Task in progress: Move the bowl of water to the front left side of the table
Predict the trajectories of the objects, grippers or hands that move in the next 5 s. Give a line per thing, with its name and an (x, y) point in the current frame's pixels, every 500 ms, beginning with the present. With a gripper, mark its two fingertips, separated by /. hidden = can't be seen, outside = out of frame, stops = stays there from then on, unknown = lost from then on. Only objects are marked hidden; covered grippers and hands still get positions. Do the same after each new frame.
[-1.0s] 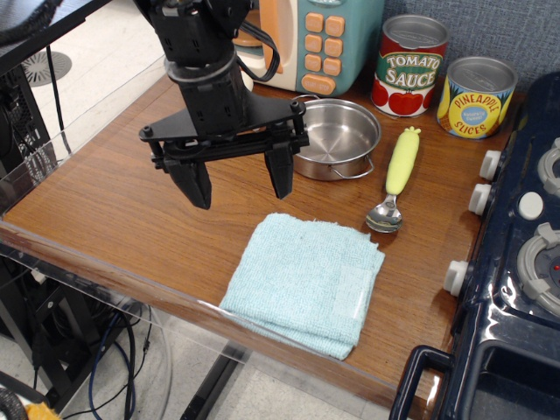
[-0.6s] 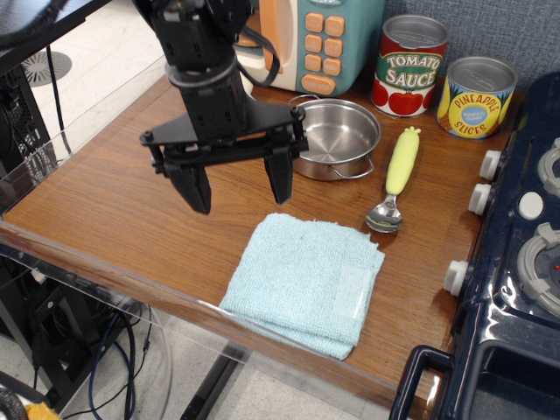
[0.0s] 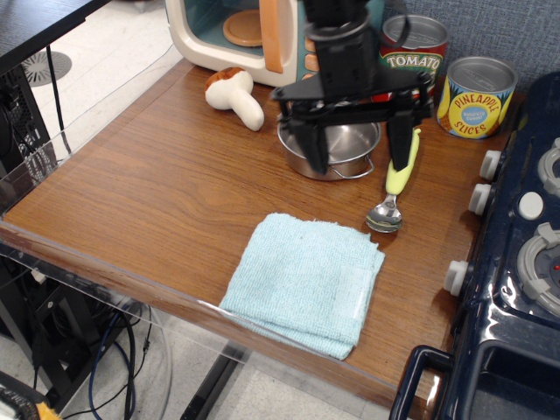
small steel pot: (330, 138) (330, 138) (330, 138) (334, 139) (355, 142) (350, 139) (299, 114) (206, 114) (116, 139) (103, 169) (99, 178)
black robot gripper: (321, 171)/(401, 169) (291, 136)/(362, 130) (264, 151)/(326, 143) (281, 162)/(333, 150) (304, 164)/(322, 157) (295, 155)/(311, 149) (240, 127)/(255, 121) (140, 134)/(155, 128) (54, 163)/(69, 157) (45, 192)/(61, 185) (40, 205)/(59, 196)

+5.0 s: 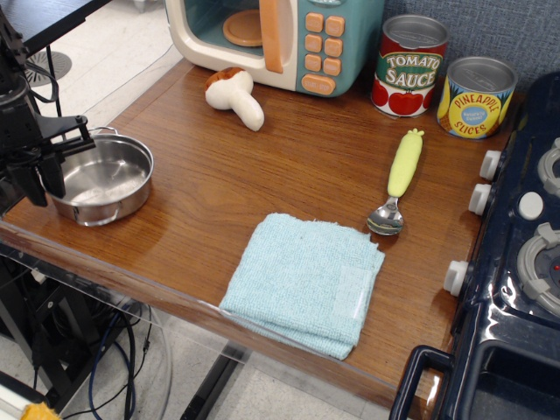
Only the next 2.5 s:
black robot gripper: (40, 205)/(59, 196) (30, 185)/(74, 173) (19, 165)/(88, 149) (17, 155)/(95, 137) stops

